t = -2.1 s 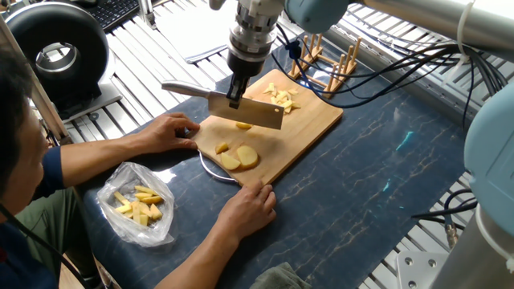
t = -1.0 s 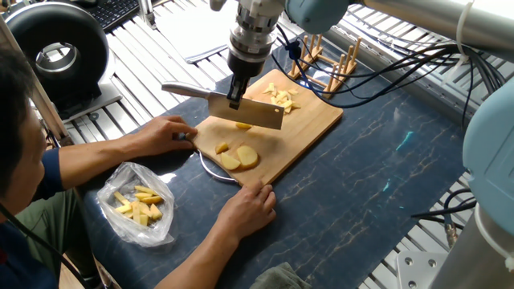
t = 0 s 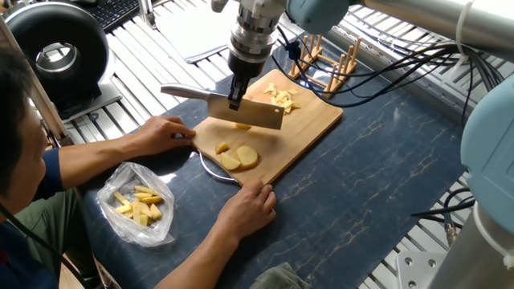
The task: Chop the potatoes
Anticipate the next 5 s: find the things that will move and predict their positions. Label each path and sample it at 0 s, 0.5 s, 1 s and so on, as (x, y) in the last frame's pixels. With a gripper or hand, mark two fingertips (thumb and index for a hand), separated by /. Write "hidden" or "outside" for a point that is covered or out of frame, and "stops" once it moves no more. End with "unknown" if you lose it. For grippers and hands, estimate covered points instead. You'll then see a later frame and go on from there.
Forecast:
steel cleaver: (234, 108) (234, 110) (237, 106) (240, 91) (240, 82) (240, 77) (241, 75) (239, 72) (235, 76) stops
hand on the left: (192, 142)/(195, 133) (192, 142)/(195, 133) (192, 142)/(195, 133) (192, 142)/(195, 133) (191, 140)/(195, 130) (201, 135)/(209, 122) (231, 125)/(245, 112) (230, 88)/(258, 93) (235, 89)/(252, 98) (238, 98)/(252, 104) (233, 118)/(249, 105)
gripper: (233, 108)/(233, 108) (233, 110)/(233, 110) (236, 107)/(236, 107) (238, 89)/(238, 88) (237, 79)/(237, 78) (236, 75)/(237, 75) (238, 72)/(238, 72) (237, 70)/(237, 70) (232, 75)/(232, 75) stops

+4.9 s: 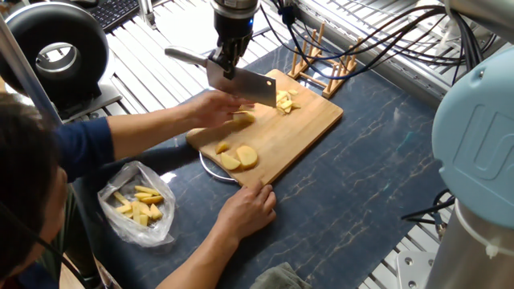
steel cleaver: (231, 79) (234, 78) (235, 77) (233, 75) (232, 73) (233, 72) (234, 71) (236, 71) (237, 71) (243, 77) (246, 82)
thin potato wedge: (246, 117) (258, 113) (285, 104) stops
small potato chunk: (222, 148) (222, 148) (222, 148) (229, 142) (246, 127) (250, 124) stops
hand on the left: (234, 116)/(253, 104) (244, 120)/(255, 108) (258, 122)/(269, 114) (226, 134)/(235, 125) (241, 125)/(249, 113) (202, 140)/(208, 122) (208, 121)/(213, 106) (199, 130)/(203, 117) (193, 142)/(192, 128) stops
gripper: (228, 77)/(228, 77) (230, 75)/(230, 75) (231, 74)/(231, 74) (229, 72)/(229, 71) (229, 71)/(229, 70) (229, 69)/(229, 69) (230, 69)/(231, 68) (232, 68)/(232, 68) (232, 67)/(233, 67) (241, 74)/(242, 74) (243, 78)/(244, 78)

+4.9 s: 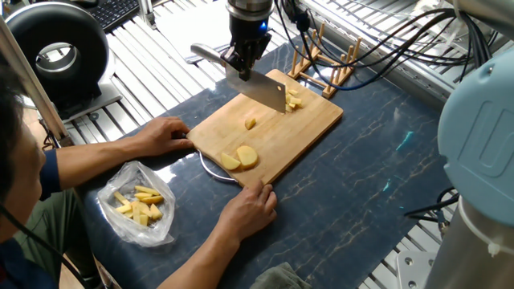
steel cleaver: (247, 83) (243, 81) (241, 83) (243, 88) (248, 93) (254, 100) (256, 105) (256, 107) (255, 104) stops
gripper: (243, 78)/(243, 78) (239, 77)/(239, 77) (237, 77)/(237, 77) (239, 82)/(239, 81) (243, 87)/(243, 87) (249, 94)/(250, 94) (252, 99)/(253, 99) (252, 101)/(252, 100) (253, 100)/(253, 99) (250, 97)/(250, 97) (249, 98)/(249, 98)

